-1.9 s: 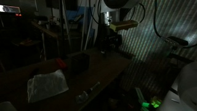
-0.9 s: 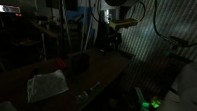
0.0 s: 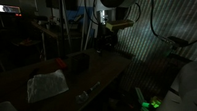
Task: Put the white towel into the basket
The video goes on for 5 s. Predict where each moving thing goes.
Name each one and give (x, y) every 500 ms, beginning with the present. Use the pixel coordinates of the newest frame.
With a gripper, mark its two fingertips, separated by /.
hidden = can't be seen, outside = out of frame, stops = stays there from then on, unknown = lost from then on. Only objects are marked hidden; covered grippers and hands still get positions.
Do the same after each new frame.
white towel: (47, 85) (47, 85) (47, 85) (47, 85) (47, 85) (48, 85) (48, 85) (54, 85) (62, 67) (72, 51) (79, 46)
gripper: (112, 51)/(101, 56) (89, 46)/(77, 51) (62, 41)/(49, 48) (51, 56)/(39, 64) (49, 69)/(39, 78) (51, 78)/(44, 87) (51, 80)/(46, 86) (55, 82)/(53, 84) (62, 65)/(62, 65) (74, 43)/(74, 43) (79, 43)/(79, 43)

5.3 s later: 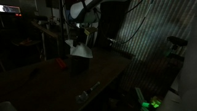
white towel: (80, 50) (81, 54) (81, 55) (80, 57) stops
gripper: (79, 48)/(79, 48) (82, 52)/(82, 52) (83, 55)/(83, 55) (81, 58)/(81, 58) (80, 60)/(80, 60) (80, 60)/(79, 60) (82, 53)/(78, 55) (83, 47)/(77, 50) (81, 48)/(78, 49) (79, 50)/(79, 50) (79, 54)/(79, 54)

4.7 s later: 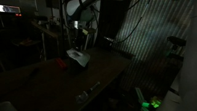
gripper: (79, 51)/(79, 51) (79, 55)/(79, 55) (80, 58)/(80, 58) (79, 63)/(79, 63) (79, 67)/(79, 67) (78, 60)/(78, 60) (80, 52)/(79, 52) (84, 54)/(84, 54) (88, 57)/(88, 57) (90, 61)/(90, 61) (87, 60)/(87, 60)

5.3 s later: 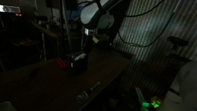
gripper: (87, 57)/(87, 57) (84, 52)/(84, 52) (82, 52)/(82, 52) (81, 54)/(81, 54) (81, 58)/(81, 58) (81, 59)/(81, 59) (80, 60)/(80, 60) (80, 61)/(80, 62) (79, 59)/(79, 59) (80, 51)/(80, 51) (77, 49)/(77, 49)

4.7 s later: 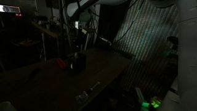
gripper: (79, 49)/(79, 50) (76, 50)/(76, 50) (76, 54)/(75, 54) (77, 56)/(76, 56) (77, 56)/(77, 56) (78, 59)/(78, 59) (79, 63)/(79, 63) (79, 63)/(79, 63) (80, 61)/(80, 61) (81, 53)/(81, 53) (83, 46)/(83, 46)

